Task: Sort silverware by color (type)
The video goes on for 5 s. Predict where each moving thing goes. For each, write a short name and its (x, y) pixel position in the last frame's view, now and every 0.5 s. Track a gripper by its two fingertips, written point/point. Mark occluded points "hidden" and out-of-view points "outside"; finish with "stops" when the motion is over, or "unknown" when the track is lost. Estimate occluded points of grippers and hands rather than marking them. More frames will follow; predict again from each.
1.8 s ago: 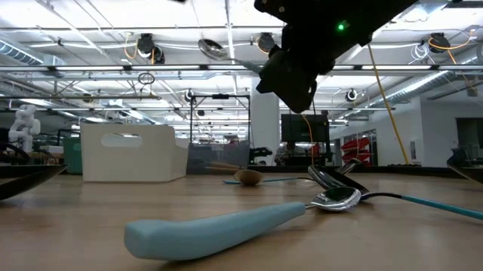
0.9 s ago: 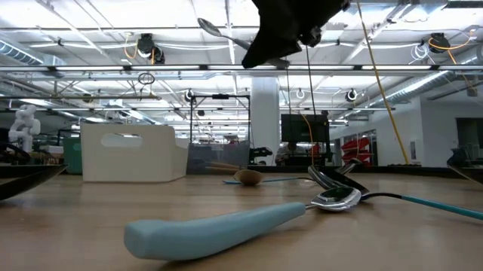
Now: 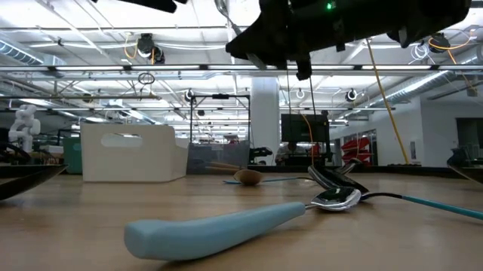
spoon with grey-blue handle: (239, 32) (234, 41) (238, 47) (242, 52) (247, 55) (249, 53) (251, 44) (247, 39) (237, 42) (241, 23) (201, 15)
robot's left gripper: (178, 10)/(189, 1) (189, 17)/(202, 8) (197, 32)/(212, 25) (215, 34)/(230, 27) (227, 59)/(242, 55) (237, 52)/(252, 47) (238, 37)/(251, 30) (253, 20)/(254, 19) (252, 22)/(252, 22) (258, 8)/(258, 8) (221, 5)/(221, 5)
robot's right gripper: (227, 51)/(230, 54) (222, 63)/(225, 66) (224, 69)/(227, 72) (231, 73)/(234, 75) (235, 78)/(239, 79) (240, 77)/(243, 78) (237, 59)/(240, 59) (234, 55)/(238, 56) (231, 67)/(245, 69) (235, 99)/(253, 97) (239, 94)/(256, 93)

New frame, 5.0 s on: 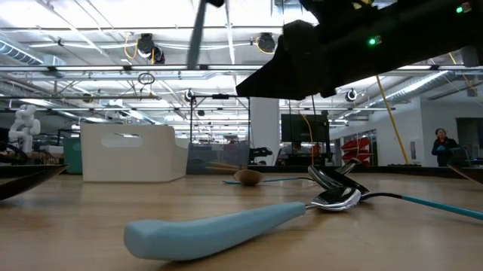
spoon with grey-blue handle: (201, 15) (157, 19) (155, 80) (152, 117) (149, 126) hidden hidden hidden hidden hidden hidden
robot's left gripper: (221, 5)/(221, 5) (175, 20)/(176, 20) (167, 89)/(167, 89) (167, 117)/(167, 117) (162, 130)/(162, 130) (157, 138)/(162, 136) (171, 117)/(176, 113) (177, 87)/(181, 83) (186, 67)/(190, 60) (183, 56)/(186, 48) (182, 54)/(184, 46)
robot's right gripper: (239, 94)/(256, 93) (253, 43)/(265, 49) (277, 5)/(281, 15) (277, 5)/(281, 15) (277, 5)/(281, 15) (277, 5)/(281, 15) (280, 13)/(289, 19) outside/(305, 5) outside/(327, 17) (374, 58)/(348, 62) (411, 84)/(388, 91)

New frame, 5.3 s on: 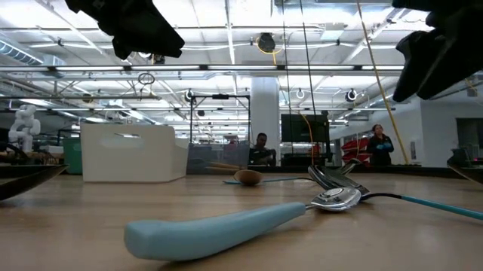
robot's right gripper: (420, 96)/(397, 100) (423, 99)/(401, 102) (423, 99)/(400, 102) (463, 102)/(433, 114) (480, 115)/(449, 120) (480, 118)/(451, 122) (471, 117)/(445, 120) (431, 105)/(412, 109) (402, 98)/(388, 102) (377, 115)/(365, 112) (371, 111)/(357, 112)

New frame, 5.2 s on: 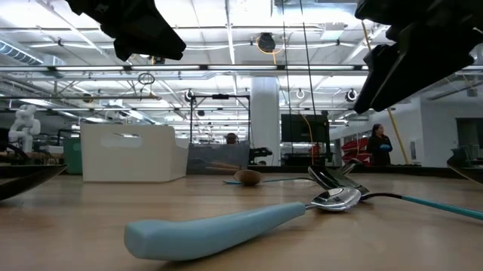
spoon with yellow handle: (249, 177) (249, 177) (249, 177) (249, 177) (249, 177) (249, 177) (249, 177) (249, 177) (249, 177) (240, 175) (225, 172)
robot's right gripper: (374, 109)/(358, 112) (399, 112)/(374, 119) (454, 135)/(426, 137) (441, 132)/(417, 132) (406, 119)/(385, 117) (342, 103)/(329, 100) (274, 88)/(267, 88) (251, 148)/(241, 142) (259, 182)/(245, 176) (262, 196)/(255, 193) (251, 182)/(249, 181)

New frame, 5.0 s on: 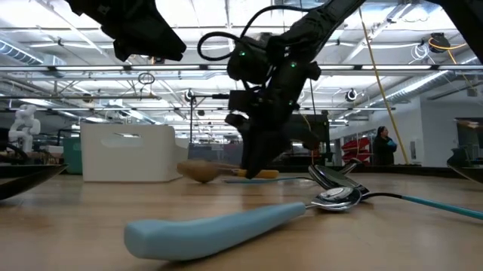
spoon with yellow handle: (225, 172) (248, 135) (290, 109) (301, 92) (303, 77) (302, 75) (301, 76) (299, 78) (295, 75) stops
robot's left gripper: (183, 59)/(186, 51) (181, 61)/(184, 53) (182, 56)/(185, 48) (185, 45)/(187, 35) (205, 60)/(208, 54) (218, 37)/(230, 30) (222, 35)/(233, 29) (231, 42)/(241, 40) (235, 40)/(243, 37) (235, 39)/(242, 36) (238, 29)/(240, 26)
robot's right gripper: (251, 182)/(249, 181) (270, 141)/(268, 141) (316, 110)/(314, 109) (321, 100)/(320, 99) (322, 86)/(321, 84) (320, 85)/(319, 83) (320, 86)/(319, 84) (319, 87)/(318, 86) (315, 86)/(314, 85) stops

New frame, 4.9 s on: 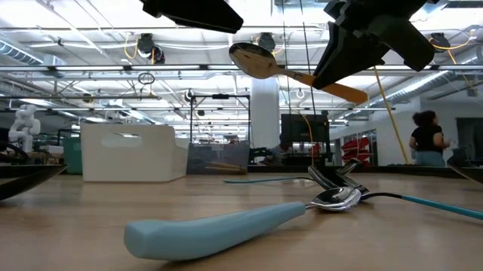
spoon with yellow handle: (295, 75) (294, 75) (293, 75) (292, 75) (292, 75) (292, 75) (292, 74) (289, 72) (286, 61) (284, 49) (281, 51)
robot's left gripper: (238, 30)/(241, 26) (239, 29)/(241, 28) (249, 40)/(249, 43) (252, 39)/(252, 40) (252, 42)/(252, 42) (252, 42)/(252, 43) (239, 47)/(241, 56) (242, 62)/(242, 63) (240, 58)/(240, 58) (217, 36)/(216, 37) (197, 38)/(196, 39)
robot's right gripper: (315, 86)/(314, 85) (315, 86)/(314, 84) (315, 87)/(313, 86) (314, 87)/(313, 85) (314, 87)/(313, 86) (314, 87)/(313, 86) (313, 86)/(312, 85) (313, 86)/(311, 84) (317, 91)/(311, 85) (349, 96)/(331, 100) (349, 83)/(329, 93)

